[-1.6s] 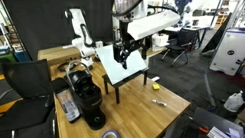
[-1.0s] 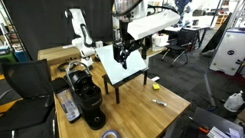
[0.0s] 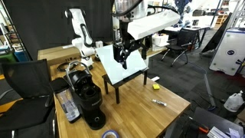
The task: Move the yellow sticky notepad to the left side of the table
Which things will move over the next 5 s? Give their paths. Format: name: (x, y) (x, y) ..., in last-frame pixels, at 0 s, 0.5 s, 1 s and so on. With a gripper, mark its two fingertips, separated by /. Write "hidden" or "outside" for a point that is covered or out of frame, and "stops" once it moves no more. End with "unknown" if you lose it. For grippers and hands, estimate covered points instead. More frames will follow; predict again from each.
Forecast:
gripper: (142, 58)/(125, 67) (149, 59)/(134, 67) (158, 59)/(147, 65) (163, 64)/(153, 68) (165, 67)/(156, 71) (164, 67)/(154, 71) (164, 67)/(154, 71) (164, 71)/(155, 74) (167, 71)/(158, 75) (168, 73)/(160, 76) (164, 77)/(156, 80)

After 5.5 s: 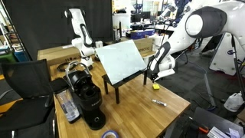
yellow sticky notepad: (156, 87) (156, 87) (156, 87) (156, 87) (156, 87) (156, 87) (156, 87) (155, 87) (152, 85) (151, 85) (150, 92)
gripper: (161, 79)/(154, 82) (161, 82)/(153, 84) (161, 84)/(153, 86) (162, 84)/(154, 85) (163, 85)/(154, 86) (161, 85)/(153, 87) (158, 86)/(153, 87) (157, 86)/(153, 86) (155, 84)/(150, 85) (153, 83)/(149, 85) (152, 89)/(147, 93)

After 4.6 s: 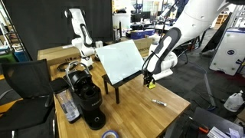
yellow sticky notepad: (151, 85) (150, 94) (148, 103) (147, 112) (145, 118) (142, 124) (141, 127) stops
gripper: (153, 84)/(148, 86) (151, 91)/(147, 95) (148, 100)/(145, 105) (146, 107)/(145, 114) (145, 115)/(144, 122) (142, 120)/(141, 127) (141, 122)/(141, 130) (140, 121)/(140, 132) (137, 110)/(136, 123) (146, 90)/(141, 99) unknown

